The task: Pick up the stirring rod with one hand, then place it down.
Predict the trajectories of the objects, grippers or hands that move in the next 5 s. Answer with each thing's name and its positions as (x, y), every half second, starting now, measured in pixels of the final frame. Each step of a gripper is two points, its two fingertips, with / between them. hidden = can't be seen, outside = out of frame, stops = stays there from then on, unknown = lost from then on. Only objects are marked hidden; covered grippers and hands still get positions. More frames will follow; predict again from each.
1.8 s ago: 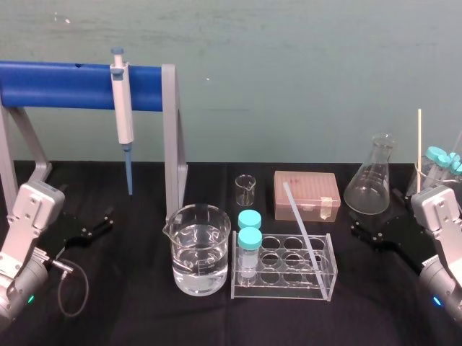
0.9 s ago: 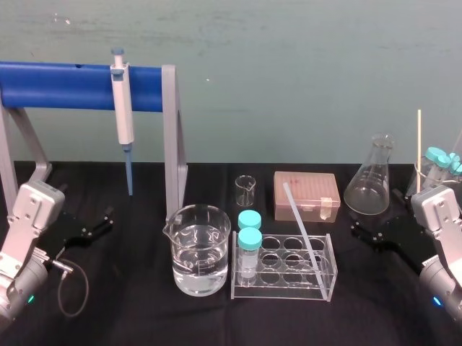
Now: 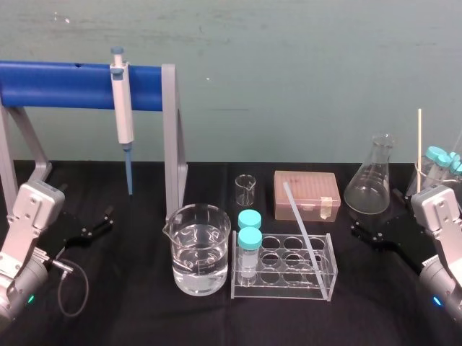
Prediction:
translucent white stirring rod: (305, 240) (305, 240) (305, 240) (305, 240) (305, 240) (305, 240) (305, 240) (305, 240) (306, 239) (306, 234) (309, 209)
robot's right gripper: (349, 212)/(389, 192) (356, 193)/(395, 175) (324, 199)/(352, 185) (284, 221)/(310, 197) (271, 224)/(299, 201) (266, 216)/(294, 193) (266, 217)/(293, 195) (271, 212)/(287, 198) (280, 207)/(284, 204) (280, 200)/(283, 198) (287, 184)/(290, 181)

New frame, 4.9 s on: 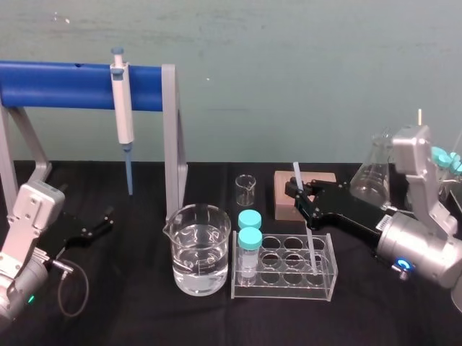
translucent white stirring rod: (305, 218) (323, 172) (337, 134) (337, 133) (336, 135) (336, 136) (337, 137) (337, 139) (337, 142) (336, 161) (334, 193)
robot's right gripper: (285, 185)/(287, 183) (309, 140)/(312, 137) (325, 94)/(328, 92) (325, 95)/(328, 92) (324, 97)/(328, 94) (324, 98)/(327, 95) (325, 99)/(328, 96) (326, 100)/(329, 97) (324, 102)/(328, 99) (327, 126)/(330, 124) (322, 157)/(324, 154)

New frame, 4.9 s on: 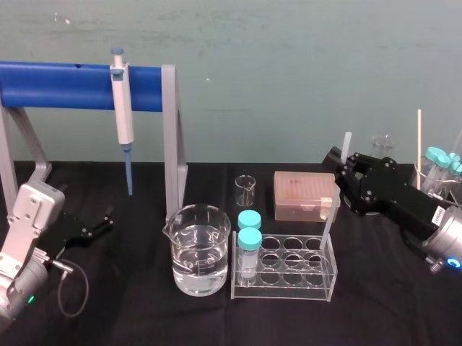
translucent white stirring rod: (335, 190) (328, 203) (321, 216) (318, 227) (317, 231) (315, 234) (311, 237) (308, 239) stops
robot's right gripper: (323, 155)/(326, 152) (312, 170)/(314, 168) (307, 183)/(309, 181) (304, 195)/(306, 193) (302, 200)/(304, 198) (301, 200)/(304, 197) (293, 204)/(307, 190) (296, 198)/(322, 177) (347, 188)/(386, 180) (347, 194)/(386, 186) (347, 193)/(386, 185)

